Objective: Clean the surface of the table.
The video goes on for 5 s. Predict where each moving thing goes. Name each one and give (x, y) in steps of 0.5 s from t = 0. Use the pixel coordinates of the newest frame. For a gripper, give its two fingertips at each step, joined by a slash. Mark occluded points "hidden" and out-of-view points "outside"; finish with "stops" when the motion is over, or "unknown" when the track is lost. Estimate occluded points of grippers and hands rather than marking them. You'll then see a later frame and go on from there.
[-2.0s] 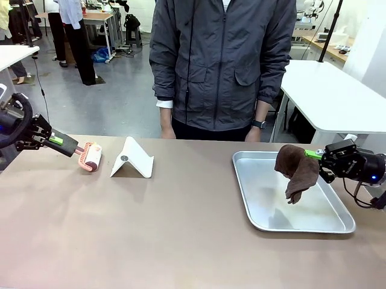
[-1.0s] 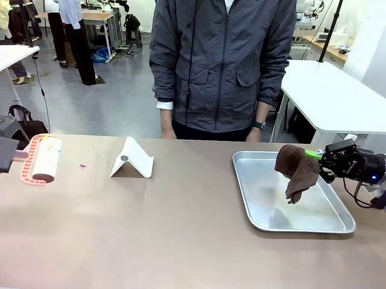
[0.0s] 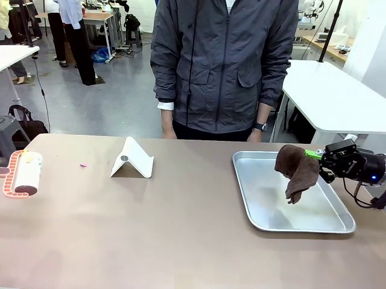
pink lint roller with black handle: (8, 173) (20, 165) (32, 157) (45, 151) (50, 157) (61, 155) (71, 150) (57, 148) (29, 158) (22, 177) (24, 176)
pink paper scrap: (83, 166) (83, 166) (83, 166) (83, 166) (83, 166) (86, 158) (89, 148) (80, 144) (54, 151) (46, 168) (48, 167)
robot's left gripper: outside outside (6, 139)/(5, 145) (28, 145)/(26, 150) (35, 151)/(33, 156) (44, 151)/(42, 155) (60, 146)/(57, 151) (42, 131)/(41, 136) outside outside outside

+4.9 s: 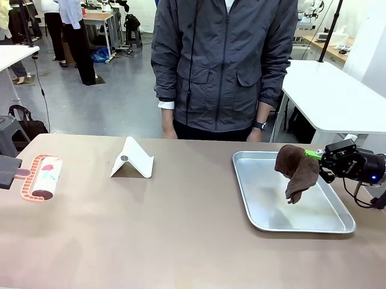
pink lint roller with black handle: (24, 176) (24, 176) (27, 159) (51, 123) (85, 98) (112, 107) (133, 113) (134, 122) (139, 133) (141, 137) (143, 142)
brown cloth: (297, 172) (297, 172) (297, 158) (261, 149) (223, 153) (217, 171) (210, 186) (207, 181) (200, 180) (198, 182) (196, 184)
pink paper scrap: (48, 167) (48, 167) (52, 153) (79, 122) (113, 102) (137, 110) (154, 116) (153, 126) (154, 137) (155, 142) (155, 146)
robot's left gripper: outside outside outside (12, 105)/(11, 112) (81, 82)/(77, 87) (124, 99)/(119, 104) (123, 99)/(118, 103) (127, 111)/(121, 115) (131, 118)/(126, 121) (140, 123)/(135, 126) (140, 125)/(135, 128)
robot's right gripper: (304, 156)/(305, 154) (304, 156)/(305, 154) (305, 153)/(306, 151) (275, 118)/(276, 116) (205, 153)/(205, 151) (211, 169)/(210, 167) (210, 170)/(210, 168) (203, 161)/(203, 159) (200, 166)/(199, 165) (198, 169)/(198, 168) (199, 171)/(198, 169)

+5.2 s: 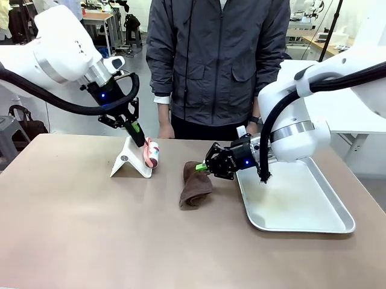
robot's left gripper: (138, 131)/(133, 133) (136, 133)/(131, 135) (136, 135)/(131, 137) (136, 135)/(131, 137) (137, 134)/(132, 137) (136, 135)/(131, 137) (137, 134)/(125, 139) (130, 125)/(106, 135) (114, 120)/(88, 134) (104, 127)/(87, 142) (54, 148)/(61, 174)
robot's right gripper: (198, 171)/(197, 170) (197, 174)/(196, 172) (196, 173)/(195, 171) (195, 174)/(194, 173) (195, 175)/(194, 173) (195, 175)/(194, 174) (201, 183)/(192, 166) (205, 184)/(194, 165) (228, 176)/(212, 159) (236, 174)/(224, 151) (281, 167)/(287, 135)

